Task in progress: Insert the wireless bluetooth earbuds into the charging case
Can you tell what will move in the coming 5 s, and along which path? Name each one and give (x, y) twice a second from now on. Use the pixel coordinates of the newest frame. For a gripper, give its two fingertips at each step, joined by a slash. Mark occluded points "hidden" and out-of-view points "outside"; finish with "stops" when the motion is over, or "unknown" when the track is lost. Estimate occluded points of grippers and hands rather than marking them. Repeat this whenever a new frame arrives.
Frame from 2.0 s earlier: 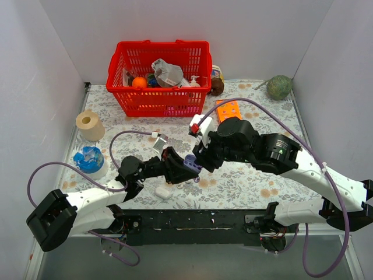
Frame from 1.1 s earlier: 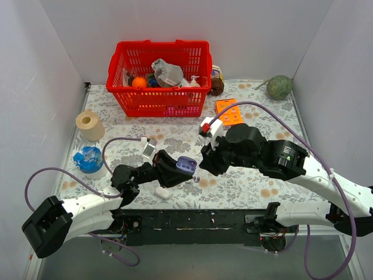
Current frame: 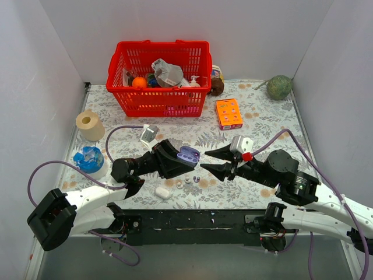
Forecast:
robot's right gripper: (200, 163)/(204, 153) (196, 164)/(199, 154) (196, 161)/(198, 155) (196, 162)/(198, 156) (195, 159)/(196, 158) (195, 160)/(195, 160) (193, 161)/(193, 161) (191, 161)/(191, 161) (197, 168)/(199, 161) stops

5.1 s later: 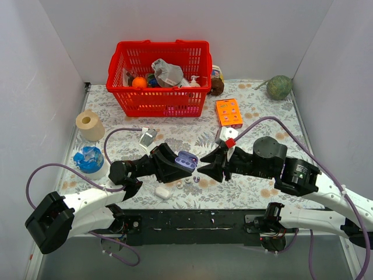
purple charging case: (186, 160) (186, 161) (185, 161) (185, 162) (185, 162) (188, 162) (191, 158) (189, 165) hidden hidden (177, 156)
robot's left gripper: (194, 168)/(191, 172) (194, 168)/(191, 172) (193, 169)/(191, 173) (193, 169)/(191, 174) (193, 169)/(191, 174) (196, 171)/(194, 174) (198, 162)/(199, 165) (191, 170)/(195, 171) (188, 173)/(193, 175) (185, 171)/(190, 174) (177, 156)/(183, 158)
robot's right gripper: (197, 169)/(200, 160) (194, 168)/(196, 163) (194, 166)/(195, 163) (194, 165)/(195, 164) (196, 164)/(196, 164) (197, 155)/(197, 155) (219, 147)/(219, 147) (222, 158)/(222, 158) (218, 163)/(220, 162) (217, 165)/(223, 162) (206, 170)/(213, 165)

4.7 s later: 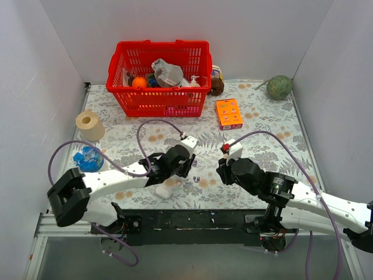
purple charging case: (191, 162) (165, 151) (157, 150) (155, 152) (156, 153) (157, 153) (158, 154) (158, 155) (158, 152) (182, 151) (173, 144)
purple earbud: (195, 163) (192, 163) hidden hidden hidden (196, 162) (197, 162) (197, 162) (200, 154) (199, 173) (200, 174)
robot's left gripper: (184, 164)/(190, 167) (165, 153)/(170, 155) (160, 153)/(164, 155) (159, 155)/(164, 157) (160, 155)/(165, 157) (162, 157)/(166, 159) (163, 158)/(167, 160) (163, 158)/(167, 161) (164, 156)/(169, 159) (188, 152)/(193, 157) (179, 144)/(183, 148)
robot's right gripper: (217, 169)/(221, 166) (196, 164)/(204, 159) (183, 159)/(186, 157) (190, 164)/(192, 163) (196, 161)/(200, 158) (199, 160)/(202, 158) (199, 159)/(204, 156) (199, 161)/(200, 161) (203, 154)/(204, 154) (214, 142)/(214, 142) (211, 175)/(217, 173)

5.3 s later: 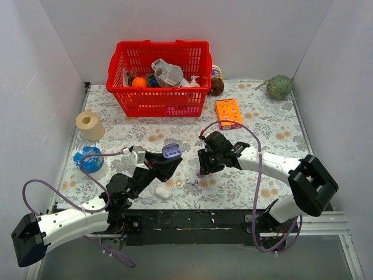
purple charging case: (171, 151) (167, 153) (168, 155) (178, 153) (187, 152) (196, 151) (200, 154) (205, 156) stops
purple earbud: (200, 174) (200, 174) (200, 174) (203, 168) (205, 161) (208, 154) (207, 157) (207, 161) (207, 161) (206, 160) (205, 158)
robot's left gripper: (178, 153)/(181, 157) (173, 156)/(177, 160) (174, 157)/(178, 161) (175, 157)/(179, 160) (184, 152)/(188, 157) (199, 152)/(203, 157) (205, 158)/(208, 161) (210, 160)/(212, 164) (209, 163)/(211, 167) stops
robot's right gripper: (201, 173)/(208, 171) (200, 171)/(207, 170) (200, 172)/(204, 171) (205, 171)/(205, 171) (211, 132)/(211, 132) (210, 149)/(210, 149) (210, 155)/(210, 155) (208, 157)/(208, 157) (209, 157)/(209, 157) (206, 158)/(208, 157) (205, 153)/(210, 152)

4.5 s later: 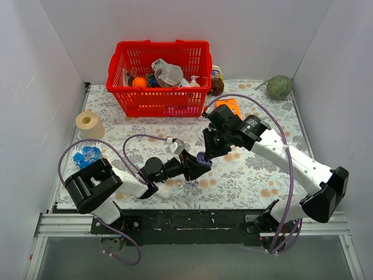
purple charging case: (204, 159) (203, 157) (201, 156) (196, 158) (194, 162) (195, 165) (199, 167) (199, 168) (198, 167) (196, 168) (194, 170)
purple earbud: (206, 160) (205, 158) (205, 155) (200, 157) (198, 162) hidden hidden hidden hidden hidden (198, 170)
robot's left gripper: (209, 164)/(211, 168) (209, 164)/(211, 168) (206, 162)/(207, 164) (196, 166)/(196, 171) (198, 169)/(197, 174) (203, 173)/(201, 177) (205, 175)/(204, 178) (205, 175)/(204, 178) (205, 175)/(204, 178) (203, 176)/(202, 179) (200, 177)/(199, 181)
robot's right gripper: (206, 157)/(208, 157) (205, 152)/(210, 151) (216, 141)/(219, 138) (208, 160)/(212, 154) (197, 163)/(200, 155) (195, 162)/(198, 155) (197, 164)/(201, 158) (201, 171)/(204, 166) (201, 173)/(204, 168) (202, 172)/(203, 170) (202, 173)/(202, 173)

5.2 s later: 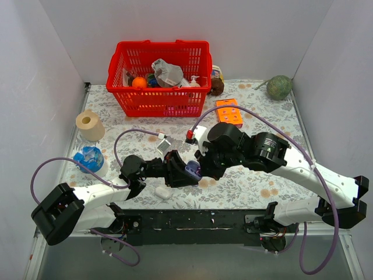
purple charging case: (194, 170) (195, 172) (198, 169) (204, 161) hidden (178, 149) (174, 152) (176, 155) (177, 156) stops
purple earbud: (199, 171) (199, 173) (203, 171) (209, 163) (211, 166) (212, 165) stops
robot's left gripper: (199, 178)/(198, 181) (199, 178)/(198, 182) (201, 184)/(199, 186) (212, 153)/(214, 155) (190, 170)/(194, 171) (182, 146)/(185, 146) (179, 157)/(182, 159) (181, 162)/(183, 164) (181, 163)/(184, 165) stops
robot's right gripper: (200, 174)/(200, 174) (198, 170)/(200, 167) (205, 168)/(206, 165) (216, 162)/(220, 158) (225, 158)/(230, 155) (222, 153)/(229, 149) (213, 153)/(218, 151) (211, 156)/(216, 155) (214, 161)/(218, 160) stops

